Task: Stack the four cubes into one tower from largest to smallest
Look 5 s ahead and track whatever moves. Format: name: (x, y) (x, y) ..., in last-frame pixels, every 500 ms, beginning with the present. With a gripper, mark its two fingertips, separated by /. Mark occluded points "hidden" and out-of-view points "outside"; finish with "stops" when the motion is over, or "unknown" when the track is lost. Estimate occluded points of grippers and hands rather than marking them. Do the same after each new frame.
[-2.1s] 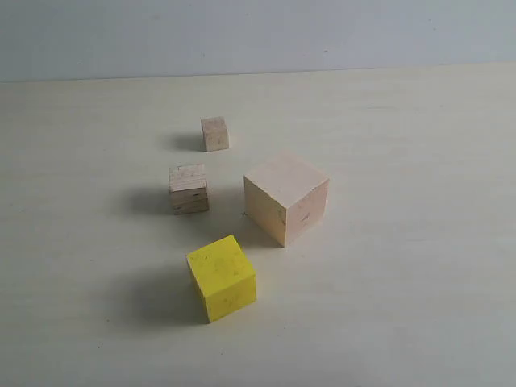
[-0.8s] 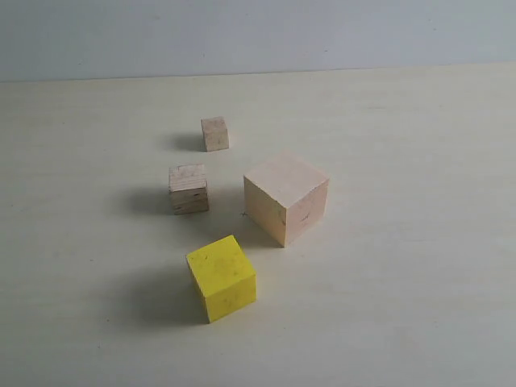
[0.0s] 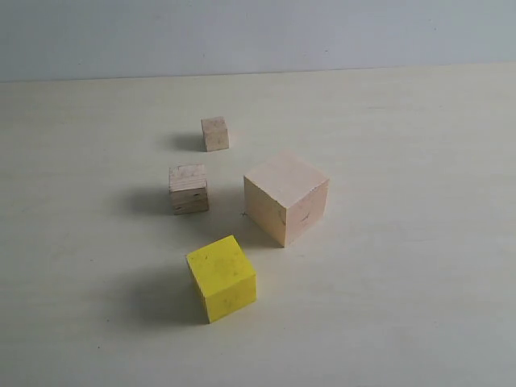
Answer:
yellow cube: (222, 278) (222, 278) (222, 278) (222, 278) (222, 278) (222, 278) (223, 270) (226, 250) (300, 132) (291, 149) (288, 159)
robot's left gripper: outside (95, 162)/(96, 163) (125, 165)/(125, 165) (149, 213)/(193, 256) (173, 219)/(219, 274) (197, 227)/(238, 305) (213, 249)/(238, 307) (214, 220)/(242, 274) (275, 110)/(316, 153) (275, 122)/(318, 151) (269, 137)/(306, 170)
robot's right gripper: outside (438, 170)/(438, 170) (424, 203)/(425, 203) (417, 210)/(418, 210) (418, 208)/(418, 208) (417, 208)/(417, 208) (417, 208)/(417, 208) (418, 212)/(418, 212) (427, 211)/(427, 211) (431, 224)/(432, 224) (433, 229)/(433, 229)

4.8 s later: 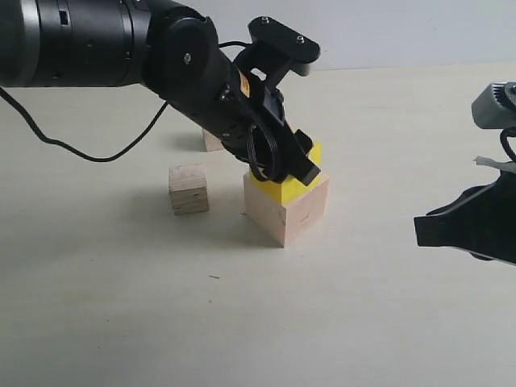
yellow cube: (286, 165) (290, 151) (289, 157) stops
robot's left gripper: (269, 141)/(307, 173) (274, 128)/(312, 160) (275, 135)/(312, 166) (273, 137)/(311, 168) (268, 141)/(309, 176) (269, 134)/(313, 167) (270, 136)/(311, 163) (270, 137)/(311, 164) (267, 140)/(310, 165) (267, 140)/(310, 164) (265, 137)/(310, 159)
robot's right gripper: (432, 226)/(432, 226) (433, 231)/(434, 231) (433, 231)/(434, 231) (433, 231)/(434, 231) (433, 231)/(434, 231) (434, 232)/(434, 232) (435, 237)/(436, 237) stops

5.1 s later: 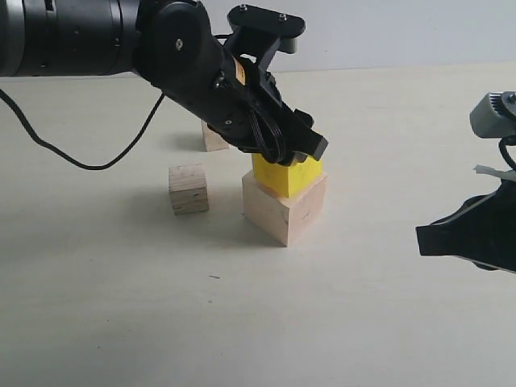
robot's left gripper: (265, 137)/(310, 158) (263, 137)/(308, 158) (263, 137)/(308, 157) (264, 137)/(312, 159) (263, 115)/(318, 140) (221, 115)/(238, 124) (131, 173)/(131, 174) (141, 144)/(181, 160) (158, 152)/(208, 153) (165, 162)/(213, 162) (162, 168)/(211, 168)
robot's right gripper: (435, 237)/(435, 237) (435, 237)/(435, 237) (435, 237)/(435, 237) (435, 237)/(435, 237) (435, 237)/(435, 237) (436, 238)/(436, 238) (436, 238)/(436, 238) (430, 239)/(430, 239) (429, 245)/(429, 245) (433, 258)/(433, 258) (432, 259)/(433, 259)

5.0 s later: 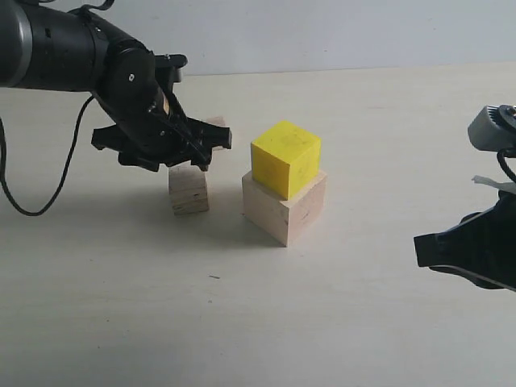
medium wooden cube: (189, 189) (189, 189) (160, 182) (195, 147) (229, 113) (260, 87) (274, 99) (275, 114) (276, 115) (280, 117) (283, 119)
robot's left gripper: (162, 168)/(211, 168) (172, 185)/(218, 183) (148, 176)/(188, 181) (112, 98)/(160, 108) (178, 74)/(222, 81) (252, 69)/(293, 86) (262, 84)/(299, 102) (264, 100)/(299, 120) (265, 105)/(299, 124) (270, 108)/(305, 126) (271, 107)/(307, 123)

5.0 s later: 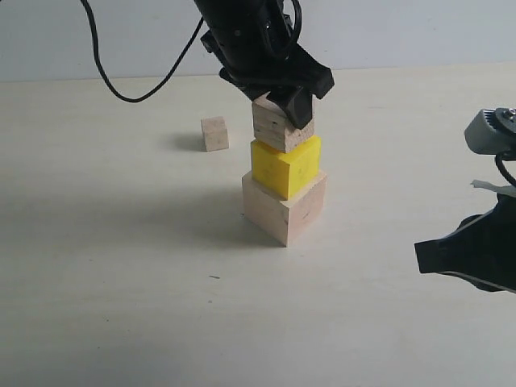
robot's left gripper: (271, 107)/(307, 123) (271, 107)/(308, 123) (271, 107)/(308, 124) (273, 110)/(309, 126) (274, 110)/(311, 126) (271, 118)/(314, 137) (257, 48)/(300, 69) (217, 2)/(217, 2) (153, 42)/(154, 43) (116, 102)/(117, 102) (54, 91)/(55, 91)
robot's right gripper: (433, 262)/(433, 262) (432, 261)/(433, 261) (432, 261)/(432, 261) (432, 261)/(432, 261) (432, 261)/(432, 261) (432, 261)/(432, 261) (432, 261)/(432, 261) (420, 244)/(420, 244) (382, 224)/(382, 224) (367, 215)/(367, 215) (378, 169)/(379, 169)

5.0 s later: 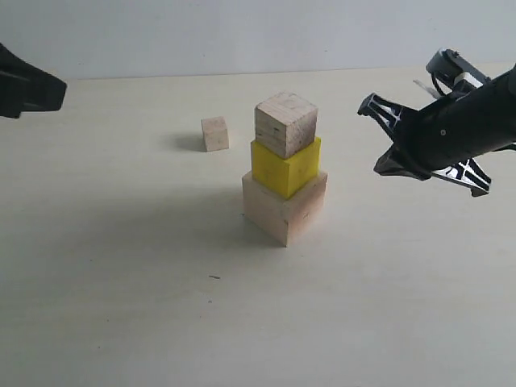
robot's left gripper: (54, 91)/(55, 91) (39, 83)/(39, 83) (39, 80)/(40, 80) (39, 80)/(40, 80) (39, 80)/(40, 80) (39, 79)/(40, 79) (39, 74)/(40, 74) stops
robot's right gripper: (378, 169)/(379, 169) (340, 197)/(340, 197) (329, 189)/(329, 189) (328, 199)/(328, 199) (325, 190)/(325, 190) (319, 182)/(319, 182) (312, 166)/(312, 166) (322, 182)/(322, 182) (311, 188)/(311, 189) (309, 182)/(309, 183) (307, 183)/(308, 183)

